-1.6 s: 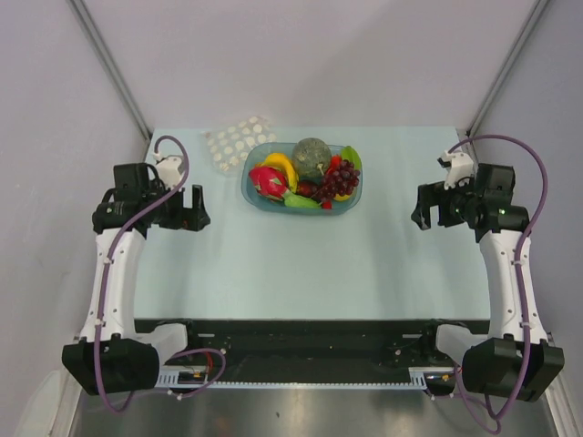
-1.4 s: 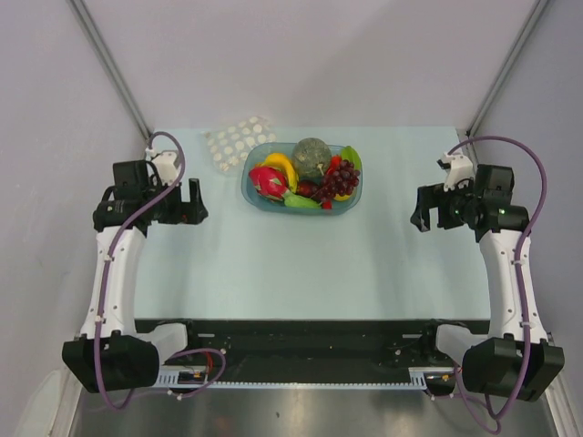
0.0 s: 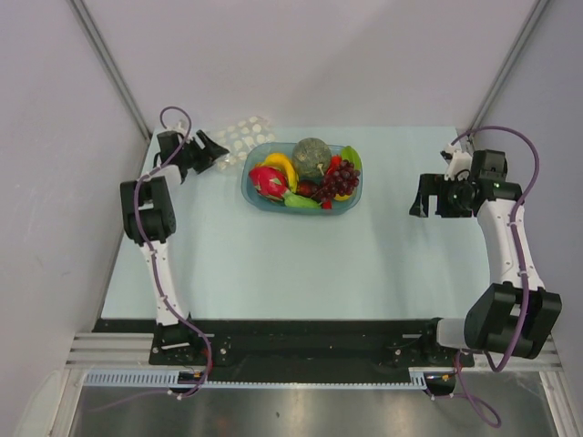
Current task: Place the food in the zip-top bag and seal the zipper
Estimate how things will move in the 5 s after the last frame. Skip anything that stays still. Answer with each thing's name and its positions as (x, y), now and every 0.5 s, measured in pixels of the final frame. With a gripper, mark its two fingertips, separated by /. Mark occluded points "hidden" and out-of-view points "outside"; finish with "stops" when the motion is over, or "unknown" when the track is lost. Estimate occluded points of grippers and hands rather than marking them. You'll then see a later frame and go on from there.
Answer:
clear zip-top bag with white dots: (240, 145) (253, 167) (265, 189) (267, 220) (235, 205) (260, 212) (267, 216) (276, 223) (283, 230) (289, 230) (298, 230)
robot's left gripper: (216, 162)/(227, 151) (202, 136)/(202, 136) (219, 151)/(219, 151) (250, 214)/(250, 214) (258, 230)/(258, 230) (271, 249)/(271, 249) (269, 255)/(269, 255) (274, 259)/(274, 259) (273, 266)/(273, 266) (280, 261)/(280, 261) (282, 262)/(282, 262)
robot's right gripper: (411, 212)/(439, 212) (402, 204)/(429, 201) (392, 194)/(417, 189) (382, 193)/(403, 190) (369, 206)/(387, 205) (345, 202)/(361, 213) (322, 204)/(339, 218) (296, 198)/(313, 209) (302, 199)/(325, 199) (306, 221)/(324, 226) (308, 209)/(326, 217)

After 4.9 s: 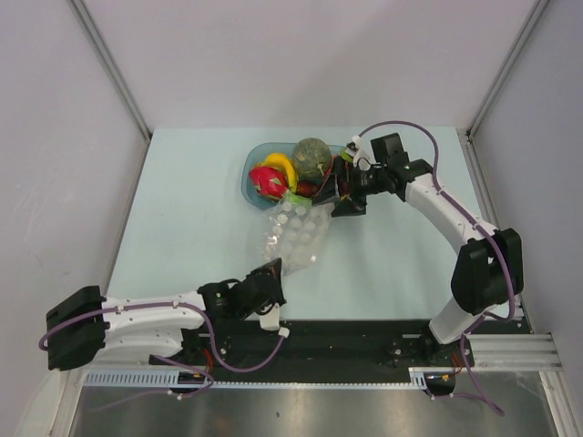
clear zip-top bag with white dots: (295, 232) (305, 224) (316, 215) (323, 211) (322, 222) (322, 224) (318, 228) (315, 238) (317, 248) (320, 248) (323, 246)
robot's left gripper: (280, 260)/(280, 260) (285, 261)/(285, 261) (307, 253)/(286, 257) (276, 204)/(289, 247) (297, 176)/(314, 191) (321, 192)/(327, 196) (324, 192)/(327, 193) (323, 192)/(325, 192) (325, 202)/(328, 203) (328, 213)/(328, 213) (325, 213)/(325, 213)
robot's right gripper: (312, 204)/(330, 215) (320, 219)/(325, 221) (329, 206)/(329, 206) (339, 205)/(339, 205) (337, 218)/(337, 218) (334, 221)/(334, 221) (330, 225)/(330, 225) (328, 227)/(328, 227) (322, 231)/(322, 231) (323, 236)/(327, 230) (327, 216)/(340, 211)

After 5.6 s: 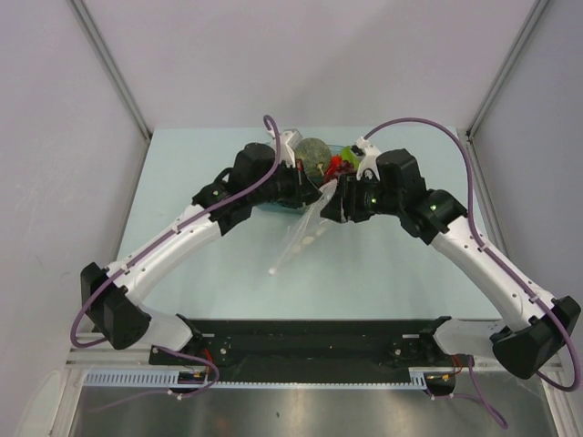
clear zip-top bag with white dots: (306, 228) (316, 217) (312, 217) (315, 218) (352, 226) (378, 230) (396, 231) (395, 234) (385, 236) (379, 230) (370, 227)
robot's left gripper: (322, 195)/(322, 195) (315, 184)/(315, 184) (315, 183)/(315, 183) (313, 187)/(313, 187) (313, 204)/(314, 204) (318, 189)/(334, 204) (317, 155)/(335, 171) (318, 164)/(335, 183) (325, 178)/(340, 198) (331, 186)/(338, 197) (335, 171)/(335, 171)
robot's right gripper: (322, 213)/(333, 211) (309, 215)/(330, 209) (313, 205)/(322, 202) (334, 221)/(334, 221) (387, 216)/(387, 216) (398, 230)/(398, 230) (405, 233)/(405, 233) (404, 229)/(404, 229) (384, 224)/(384, 224) (381, 220)/(381, 220) (378, 220)/(378, 220)

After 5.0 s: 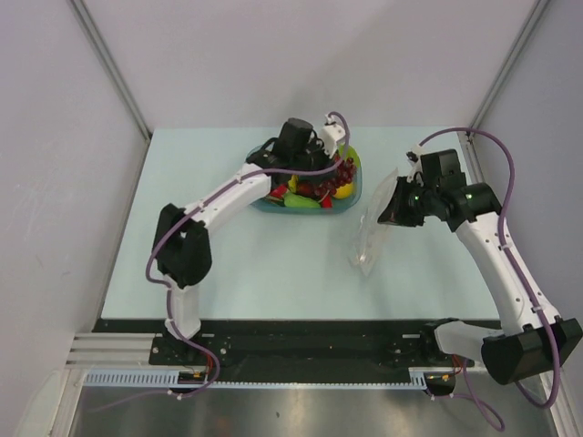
clear zip-top bag with white dots: (373, 226) (337, 237) (331, 242) (340, 238) (372, 242) (357, 236) (342, 246) (352, 254) (363, 264) (378, 259) (377, 258)
bunch of dark red grapes: (335, 178) (317, 155) (329, 176) (342, 209) (334, 223) (318, 220) (323, 208) (353, 211) (363, 230) (360, 243) (355, 248)
robot's left gripper: (335, 174)/(335, 174) (319, 151)/(319, 151) (322, 171)/(322, 171) (353, 203)/(353, 203) (332, 214)/(332, 214) (317, 216)/(317, 216) (312, 202)/(312, 202) (357, 203)/(357, 203) (363, 220)/(363, 220) (349, 237)/(349, 237) (363, 233)/(363, 233)
robot's right gripper: (380, 220)/(380, 220) (342, 223)/(342, 223) (325, 225)/(325, 225) (342, 224)/(342, 224) (346, 224)/(346, 224) (343, 225)/(343, 225) (326, 233)/(326, 233) (346, 232)/(346, 232) (362, 243)/(362, 243) (371, 238)/(371, 238) (365, 237)/(365, 237)

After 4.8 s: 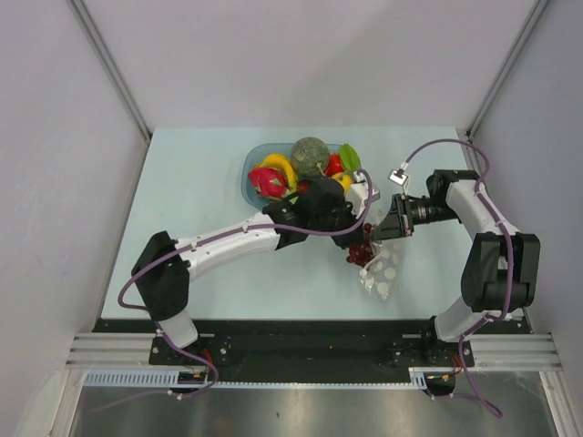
clear zip-top bag with white dots: (382, 257) (365, 262) (354, 261) (347, 252) (343, 254) (343, 257) (324, 254) (321, 251) (333, 249) (338, 246) (345, 243)
bunch of dark red grapes: (361, 247) (342, 250) (330, 247) (325, 236) (322, 237) (322, 241) (314, 255) (317, 264) (329, 265) (332, 260) (335, 256)
robot's left gripper: (365, 238)/(365, 238) (342, 225)/(342, 226) (275, 204)/(291, 215) (286, 236)/(296, 236) (300, 236)/(305, 234) (307, 235)/(307, 235) (296, 226)/(296, 226) (286, 228)/(286, 228) (314, 229)/(333, 248) (318, 231)/(318, 231) (313, 228)/(322, 238)
robot's right gripper: (369, 238)/(369, 238) (349, 243)/(349, 243) (337, 227)/(337, 227) (328, 220)/(328, 220) (321, 222)/(321, 222) (321, 224)/(321, 224) (325, 236)/(325, 236) (342, 234)/(342, 234) (348, 244)/(348, 244) (363, 241)/(363, 241) (384, 239)/(384, 239)

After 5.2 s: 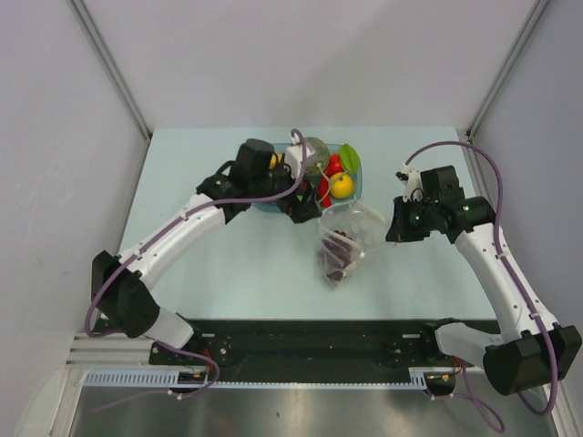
clear zip-top bag with white dots: (347, 241) (354, 238) (354, 238) (350, 236) (338, 233) (331, 234) (331, 238) (331, 239) (331, 240) (331, 242) (331, 249)
green netted melon: (310, 157) (310, 157) (310, 157) (307, 153) (299, 144) (316, 167) (334, 198) (323, 195) (331, 185) (338, 182) (322, 201)
robot's left gripper: (306, 194)/(322, 213) (325, 169)/(323, 194) (329, 173)/(323, 187) (326, 169)/(326, 169) (303, 122)/(303, 122) (315, 126)/(315, 126) (334, 191)/(334, 191) (313, 183)/(313, 183) (325, 133)/(325, 133) (331, 149)/(331, 149) (305, 174)/(305, 174)
robot's right gripper: (387, 238)/(387, 238) (385, 237)/(385, 237) (384, 236)/(384, 236) (378, 229)/(378, 229) (353, 222)/(353, 222) (335, 217)/(335, 217) (340, 223)/(340, 223) (342, 223)/(342, 223) (337, 232)/(337, 232) (315, 235)/(315, 235) (311, 235)/(311, 235)

